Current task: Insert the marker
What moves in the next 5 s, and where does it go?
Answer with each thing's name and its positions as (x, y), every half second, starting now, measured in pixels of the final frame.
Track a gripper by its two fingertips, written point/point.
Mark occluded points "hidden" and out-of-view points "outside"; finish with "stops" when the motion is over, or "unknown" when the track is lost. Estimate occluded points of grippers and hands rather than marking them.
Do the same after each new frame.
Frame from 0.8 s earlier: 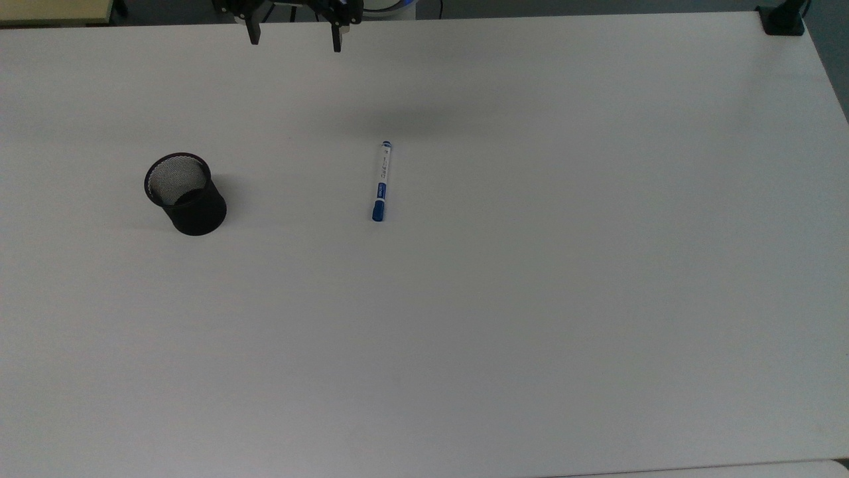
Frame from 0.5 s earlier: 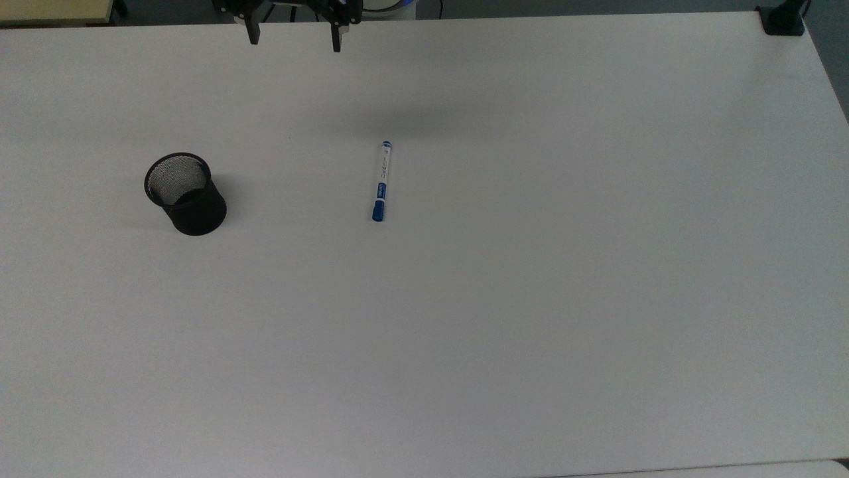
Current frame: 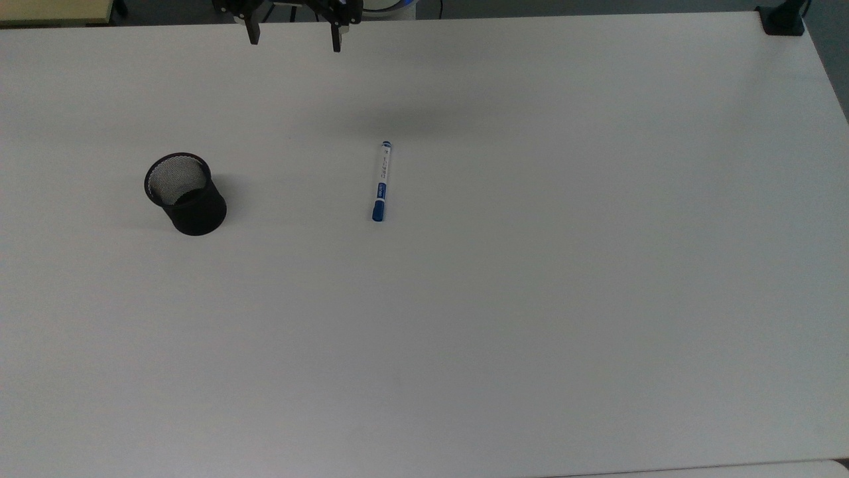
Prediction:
blue and white marker: (382, 182) (382, 182) (382, 182) (382, 182) (382, 182) (382, 182) (382, 182) (381, 182) (366, 179) (272, 154) (192, 162)
gripper: (259, 41)/(333, 47) (259, 41)/(333, 47) (259, 41)/(333, 47) (263, 51)/(337, 49) (302, 96)/(369, 89) (334, 165)/(392, 163) (350, 202)/(396, 203) (368, 217)/(389, 218) (364, 219)/(375, 220) (252, 176)/(265, 178) (163, 184)/(177, 187)

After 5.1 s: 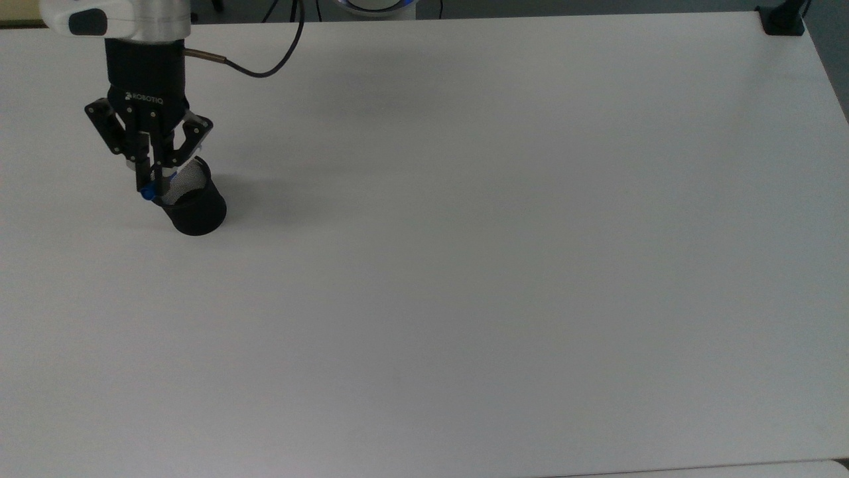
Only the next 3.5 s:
blue and white marker: (176, 170) (160, 187) (170, 193) stops
gripper: (145, 190)/(159, 193) (118, 205)/(131, 207) (141, 208)/(154, 210) (137, 207)/(166, 212) (101, 184)/(171, 199) (134, 97)/(206, 110) (223, 9)/(296, 17) (256, 32)/(329, 37)

